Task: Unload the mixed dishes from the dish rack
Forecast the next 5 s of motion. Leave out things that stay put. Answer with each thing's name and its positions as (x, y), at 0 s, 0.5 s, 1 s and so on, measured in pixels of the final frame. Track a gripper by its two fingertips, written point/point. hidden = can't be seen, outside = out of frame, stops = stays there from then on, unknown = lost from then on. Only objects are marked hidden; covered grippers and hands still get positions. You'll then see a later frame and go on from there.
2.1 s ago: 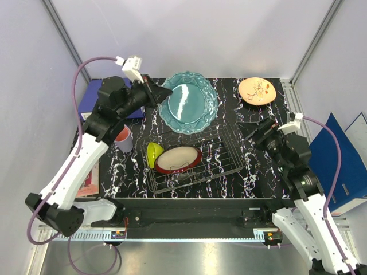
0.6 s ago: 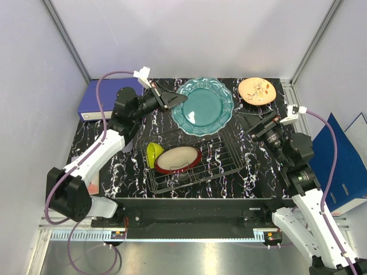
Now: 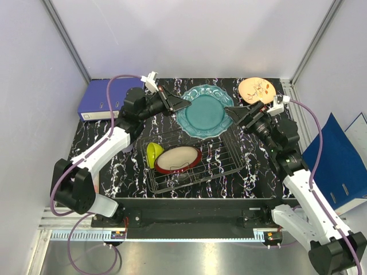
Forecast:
teal scalloped plate: (205, 112) (209, 119) (224, 109) (255, 109) (264, 120) (260, 121) (259, 120) (256, 121) (258, 122) (264, 125) (266, 127)
robot's left gripper: (190, 103)/(190, 102) (193, 105)/(194, 105) (153, 88)/(163, 83) (140, 110)/(152, 106) (143, 125)/(155, 120) (145, 130)/(158, 125) (147, 132)/(159, 126) (148, 133)/(160, 127) (149, 134)/(161, 129) (147, 131)/(161, 129) (162, 138)/(176, 153)
robot's right gripper: (225, 108)/(232, 114) (225, 112)/(225, 112) (238, 110)/(239, 110) (283, 107)/(283, 107) (277, 127)/(277, 127) (273, 130)/(273, 130) (272, 121)/(273, 129) (270, 116)/(274, 132) (272, 112)/(275, 129) (236, 110)/(245, 123) (219, 98)/(230, 105)

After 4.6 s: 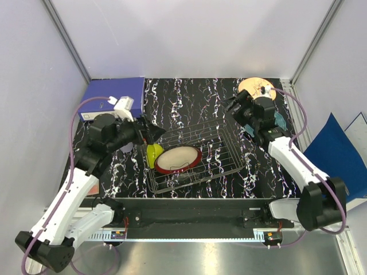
red-rimmed cream plate: (178, 159) (178, 159) (180, 161) (179, 160) (178, 133) (182, 107) (192, 99) (197, 103) (199, 111) (232, 122) (242, 120)
robot's left gripper: (150, 129)/(165, 130) (166, 142)/(178, 159) (171, 150)/(177, 160) (172, 153)/(174, 156) (171, 126)/(173, 129) (160, 95)/(162, 95) (179, 100)/(180, 99) (185, 106)/(186, 105) (183, 108)/(187, 106) (147, 101)/(159, 98) (149, 118)/(161, 115)
robot's right gripper: (222, 102)/(232, 112) (221, 102)/(231, 107) (222, 110)/(233, 116) (222, 114)/(234, 119) (223, 115)/(234, 120) (222, 121)/(231, 122) (216, 116)/(223, 118) (212, 105)/(217, 107) (210, 107)/(211, 108) (240, 122)/(242, 124) (256, 125)/(259, 128)

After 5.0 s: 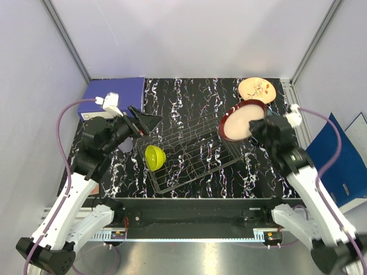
red-rimmed cream plate: (243, 120) (232, 79) (214, 85) (212, 88) (212, 94) (212, 96) stops
robot's left gripper: (149, 120)/(162, 117) (147, 126)/(160, 124) (150, 132)/(163, 130) (151, 134)/(165, 131) (151, 135)/(165, 132) (152, 135)/(166, 132) (153, 136)/(167, 133) (153, 136)/(167, 133) (146, 136)/(162, 134) (133, 141)/(150, 138) (152, 156)/(171, 158)
robot's right gripper: (253, 122)/(255, 125) (241, 81)/(243, 84) (220, 87)/(221, 89) (219, 90)/(220, 93) (218, 94)/(220, 98) (217, 92)/(222, 103) (219, 92)/(227, 103) (221, 95)/(230, 105) (220, 78)/(231, 88) (202, 113)/(216, 116) (202, 127)/(216, 129)

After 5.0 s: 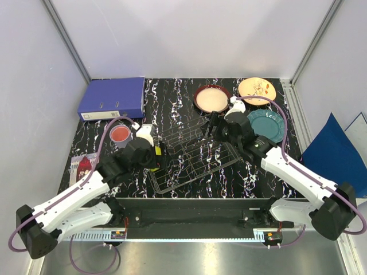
lime green bowl: (155, 158) (155, 158) (155, 158) (158, 156) (156, 129) (181, 147) (189, 163) (198, 151) (204, 150) (208, 141) (221, 98)
robot's left gripper: (152, 156)/(171, 158) (156, 154)/(172, 155) (160, 158)/(167, 158) (160, 159)/(162, 159) (163, 134)/(164, 134) (188, 165)/(188, 166) (186, 176)/(186, 177) (197, 164)/(196, 165) (200, 165)/(199, 166) (202, 158)/(201, 161) (167, 110)/(188, 125)
robot's right gripper: (202, 127)/(216, 129) (203, 130)/(217, 132) (204, 132)/(218, 133) (205, 131)/(220, 133) (207, 130)/(221, 132) (212, 112)/(227, 114) (213, 129)/(229, 129) (209, 146)/(224, 144) (209, 149)/(218, 148) (216, 146)/(216, 146) (234, 102)/(234, 102)

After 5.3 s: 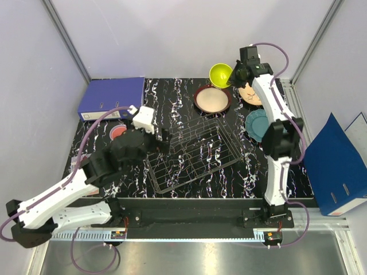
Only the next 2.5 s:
lime green bowl: (221, 76) (215, 75) (212, 89) (214, 97) stops
robot's left gripper: (149, 127)/(171, 134) (147, 137)/(169, 141) (153, 140)/(174, 144) (155, 141)/(175, 146) (154, 143)/(174, 148) (151, 144)/(172, 147)
robot's right gripper: (229, 84)/(229, 84) (222, 84)/(222, 84) (220, 96)/(220, 96) (218, 102)/(224, 105) (219, 82)/(230, 89) (188, 122)/(205, 120)

